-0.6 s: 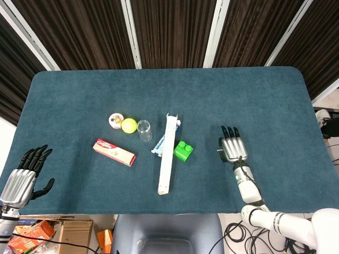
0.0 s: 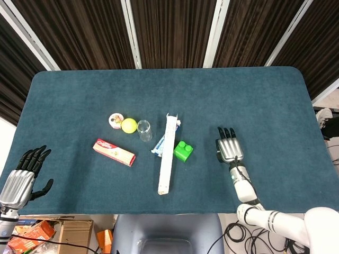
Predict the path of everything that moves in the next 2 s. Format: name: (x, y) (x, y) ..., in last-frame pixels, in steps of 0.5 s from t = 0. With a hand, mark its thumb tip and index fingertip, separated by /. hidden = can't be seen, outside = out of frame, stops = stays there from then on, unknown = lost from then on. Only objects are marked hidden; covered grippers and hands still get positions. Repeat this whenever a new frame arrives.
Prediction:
small silver metal piece: (219, 151) hidden (227, 148) (230, 147) (230, 146)
right hand: (218, 152)/(218, 148) (220, 152)/(220, 147) (226, 150)/(227, 146) (231, 149)/(231, 143) (231, 149)/(231, 141)

